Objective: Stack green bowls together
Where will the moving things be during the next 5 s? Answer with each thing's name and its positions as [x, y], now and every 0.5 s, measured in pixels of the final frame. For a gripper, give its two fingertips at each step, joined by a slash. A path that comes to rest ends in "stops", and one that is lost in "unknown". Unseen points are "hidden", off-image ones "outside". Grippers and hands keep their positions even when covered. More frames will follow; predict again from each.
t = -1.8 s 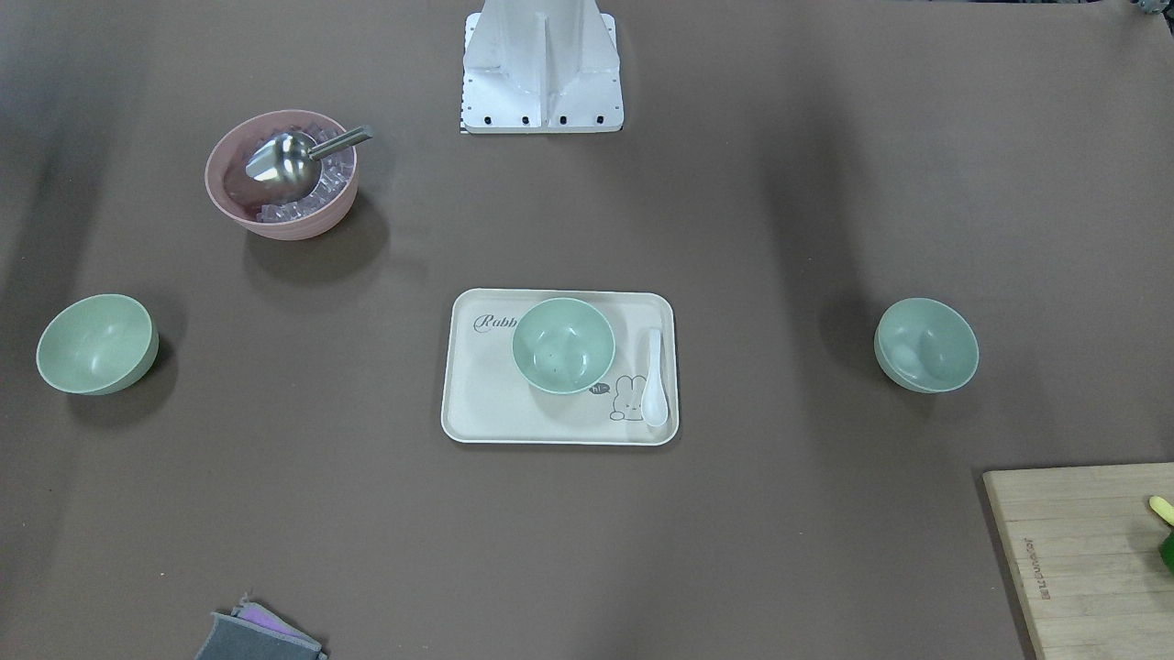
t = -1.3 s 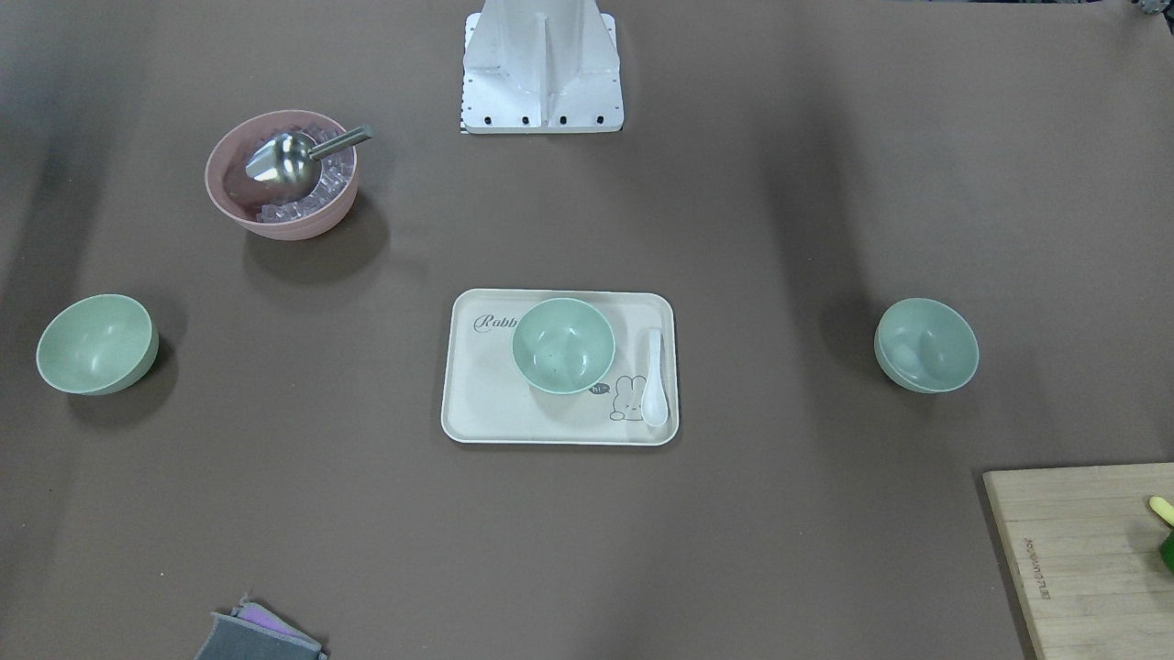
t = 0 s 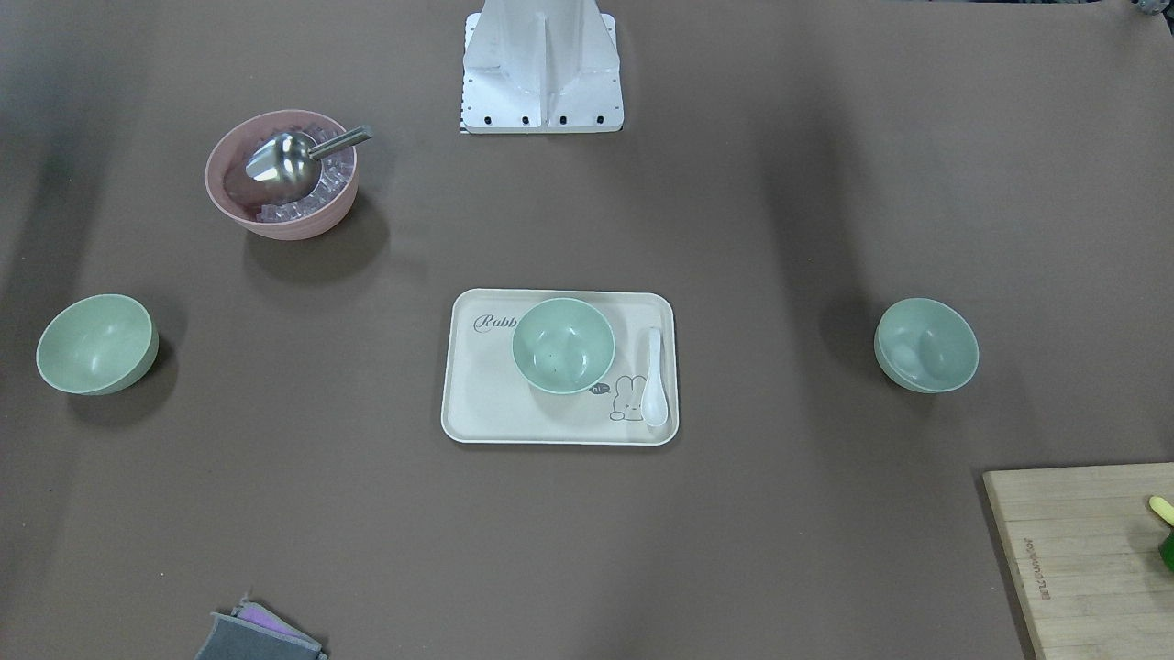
green bowl: [97, 345] [97, 345] [97, 345] [97, 345] [97, 345] [97, 345] [97, 345] [169, 346] [256, 349] [353, 341] [461, 314]
robot's left gripper: outside outside outside/[1156, 205] [1172, 230]/[1112, 223] [1160, 233]/[1100, 227] [1160, 234]/[1101, 228] [1159, 233]/[1100, 227] [1130, 232]/[1072, 225] [1094, 262]/[1032, 259] [1043, 321]/[986, 323] [999, 340]/[951, 343]
robot's right gripper: outside outside outside [40, 340]/outside [76, 353]/[14, 357] [83, 350]/[26, 354] [70, 349]/[46, 350] [76, 353]/[73, 353] [165, 364]/[161, 364] [319, 333]/[316, 332] [424, 305]/[421, 304]

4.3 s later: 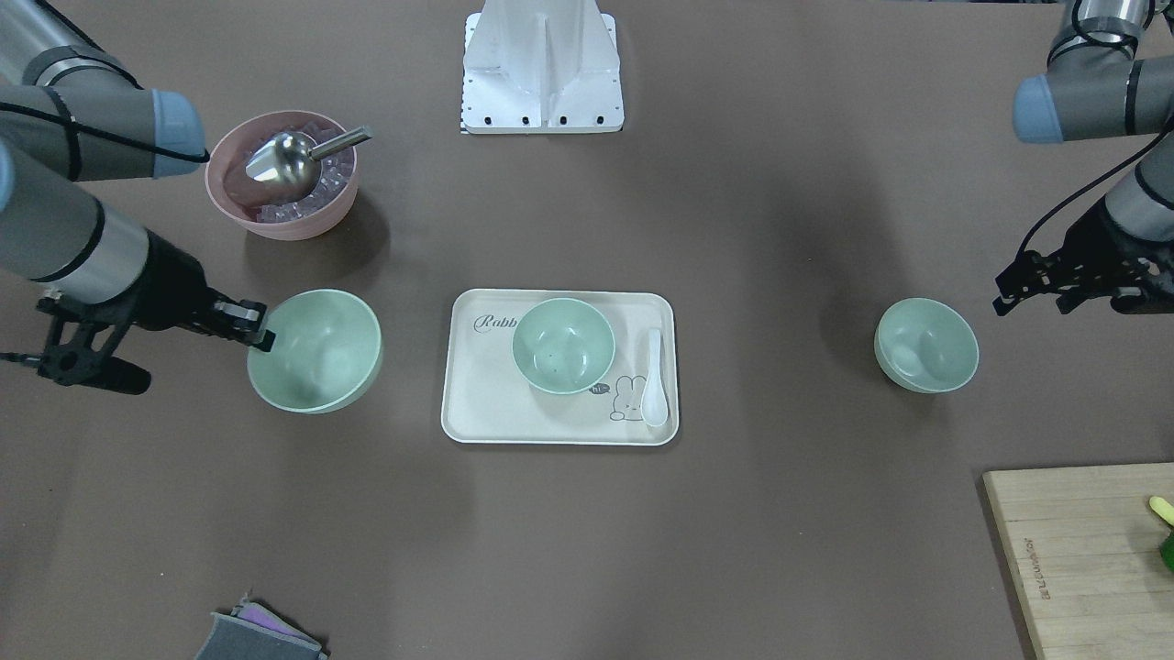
green bowl: [315, 350] [438, 319] [490, 307] [528, 301] [543, 313] [559, 326] [561, 337] stops
green bowl: [926, 345] [926, 345] [921, 348] [901, 347] [827, 332] [754, 316] [629, 295] [595, 301] [581, 313] [567, 325] [567, 332]
robot's left gripper: [1061, 307]/[1002, 308] [1007, 337]/[955, 340] [988, 346]/[954, 348] [951, 340]/[947, 340] [884, 321]/[881, 321] [802, 312]/[800, 312] [674, 289]/[672, 290] [638, 307]/[635, 307] [621, 317]/[618, 317] [617, 320]/[613, 321] [631, 340]/[606, 342]
robot's right gripper: [277, 344]/[273, 344] [399, 312]/[396, 312] [456, 294]/[453, 293] [490, 305]/[487, 305] [510, 316]/[507, 316] [520, 315]/[515, 314] [529, 325]/[485, 317] [430, 323]/[368, 313] [312, 329]/[253, 321] [259, 334]/[200, 328] [259, 332]/[200, 327]

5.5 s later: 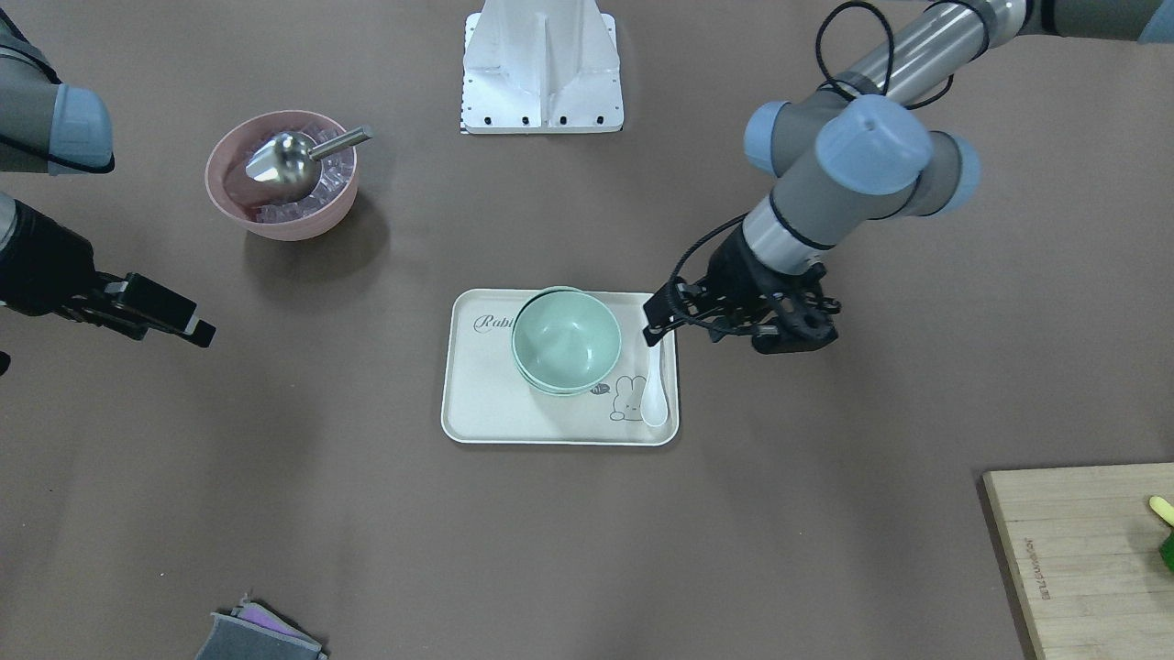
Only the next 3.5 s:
robot's left gripper: [706, 335]/[646, 337] [927, 303]/[867, 293] [1122, 270]/[1053, 259] outside outside outside outside outside
robot's right gripper: [209, 340]/[149, 334] outside outside outside outside outside outside outside

